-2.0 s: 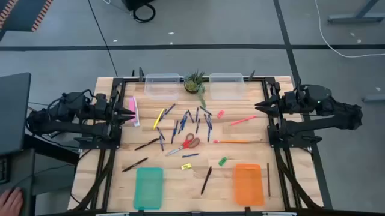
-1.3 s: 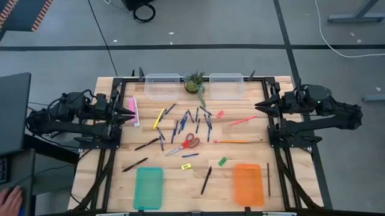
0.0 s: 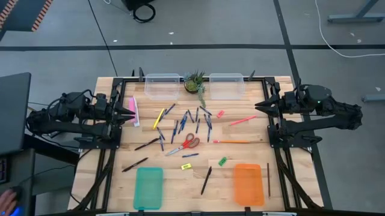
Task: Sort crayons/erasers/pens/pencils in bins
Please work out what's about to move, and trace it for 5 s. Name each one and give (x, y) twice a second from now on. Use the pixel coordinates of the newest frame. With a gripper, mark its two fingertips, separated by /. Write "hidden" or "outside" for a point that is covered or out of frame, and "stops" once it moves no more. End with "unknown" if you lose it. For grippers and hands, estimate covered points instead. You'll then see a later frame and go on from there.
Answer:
robot's left gripper: (137, 114)/(136, 117) (137, 114)/(136, 117) (137, 114)/(136, 117) (136, 113)/(136, 116) (139, 99)/(139, 101) (169, 85)/(169, 86) (160, 104)/(167, 107) (152, 117)/(159, 123) (149, 120)/(157, 125) (151, 120)/(157, 125) (153, 122)/(158, 126)
robot's right gripper: (254, 108)/(253, 105) (254, 108)/(253, 105) (254, 108)/(253, 105) (254, 108)/(253, 105) (254, 108)/(253, 105) (254, 108)/(253, 105) (252, 109)/(251, 107) (243, 112)/(243, 110) (236, 109)/(236, 107) (231, 112)/(231, 110) (231, 112)/(232, 110)

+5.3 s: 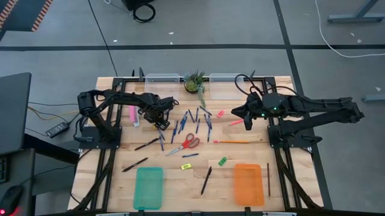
yellow pen: (158, 119) (158, 119) (160, 117) hidden (164, 78) (164, 81) (166, 90) (167, 94) stops
robot's left gripper: (153, 123)/(158, 126) (154, 123)/(156, 125) (152, 123)/(154, 124) (163, 106)/(165, 107) (157, 83)/(159, 86) (157, 86)/(158, 89) (155, 86)/(158, 90) (158, 98)/(162, 102) (156, 114)/(160, 118) (158, 118)/(162, 122) (161, 117)/(166, 121)

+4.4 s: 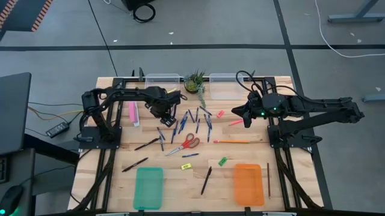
blue pen: (165, 116) (165, 116) (165, 116) (165, 116) (165, 116) (167, 115) (176, 110) (192, 105) (207, 100) (214, 98) (214, 97)
robot's left gripper: (159, 118)/(164, 122) (160, 118)/(165, 122) (161, 113)/(166, 117) (162, 116)/(166, 119) (163, 117)/(165, 119) (164, 118)/(165, 118) (181, 109)/(182, 110) (205, 94)/(205, 95) (212, 96)/(212, 96) stops
robot's right gripper: (231, 111)/(232, 110) (232, 111)/(232, 110) (232, 112)/(233, 110) (232, 110)/(233, 109) (232, 110)/(233, 109) (232, 110)/(233, 109) (231, 107)/(232, 106) (229, 95)/(230, 94) (220, 87)/(222, 86) (220, 86)/(221, 85) (218, 90)/(218, 88)

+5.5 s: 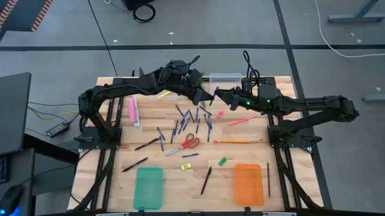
blue pen: (214, 97) (214, 97) (214, 97) (214, 97) (214, 97) (214, 98) (214, 97) (224, 84) (224, 83) (226, 83) (222, 92)
robot's left gripper: (213, 97)/(213, 98) (213, 97)/(213, 98) (213, 97)/(213, 98) (213, 97)/(213, 98) (213, 98)/(213, 98) (213, 99)/(213, 100) (210, 96)/(212, 97) (195, 78)/(197, 80) (192, 75)/(193, 77) (190, 81)/(191, 83) (177, 86)/(179, 89)
robot's right gripper: (215, 91)/(216, 90) (215, 90)/(216, 89) (215, 89)/(215, 89) (215, 90)/(216, 89) (213, 90)/(214, 89) (212, 90)/(212, 90) (213, 88)/(213, 88) (226, 76)/(227, 76) (226, 77)/(227, 78) (228, 77)/(229, 79) (225, 75)/(228, 78)

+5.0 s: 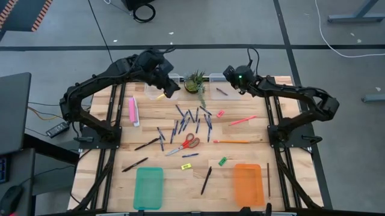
blue pen: (176, 127) (176, 127) (176, 127) (176, 127) (176, 127) (176, 127) (176, 127) (176, 127) (174, 127) (178, 123) (183, 118)
blue pen: (173, 136) (173, 136) (173, 136) (173, 136) (173, 136) (173, 136) (173, 136) (173, 136) (171, 136) (164, 137) (164, 137)
robot's left gripper: (177, 86)/(179, 89) (176, 95)/(179, 97) (178, 112)/(182, 115) (174, 122)/(178, 125) (175, 123)/(179, 126) (175, 119)/(179, 122) (175, 120)/(179, 123) (175, 123)/(178, 125) (175, 123)/(177, 124) (180, 121)/(181, 122) (193, 101)/(193, 102)
robot's right gripper: (225, 75)/(228, 78) (221, 78)/(223, 79) (221, 93)/(222, 92) (221, 98)/(222, 97) stops

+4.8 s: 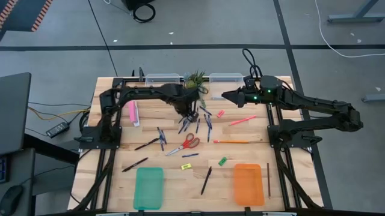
blue pen: (183, 118) hidden hidden (222, 88) (222, 88) (222, 89) (225, 86) (226, 84) (225, 84) (220, 85) (215, 86)
robot's left gripper: (187, 112)/(187, 113) (206, 82)/(206, 82) (219, 78)/(220, 79) (221, 81)/(221, 81) (223, 83)/(224, 83) (222, 85)/(223, 85) (216, 83)/(218, 84) (204, 73)/(206, 74) (200, 78)/(202, 80) (196, 82)/(199, 85) (185, 88)/(188, 91)
robot's right gripper: (221, 95)/(223, 93) (224, 99)/(226, 98) (220, 90)/(222, 88) (220, 87)/(222, 86) (217, 88)/(219, 87) (217, 88)/(218, 88) (219, 87)/(220, 86) (220, 84)/(221, 84) (225, 82)/(226, 83) (224, 81)/(227, 83) (220, 79)/(223, 81)

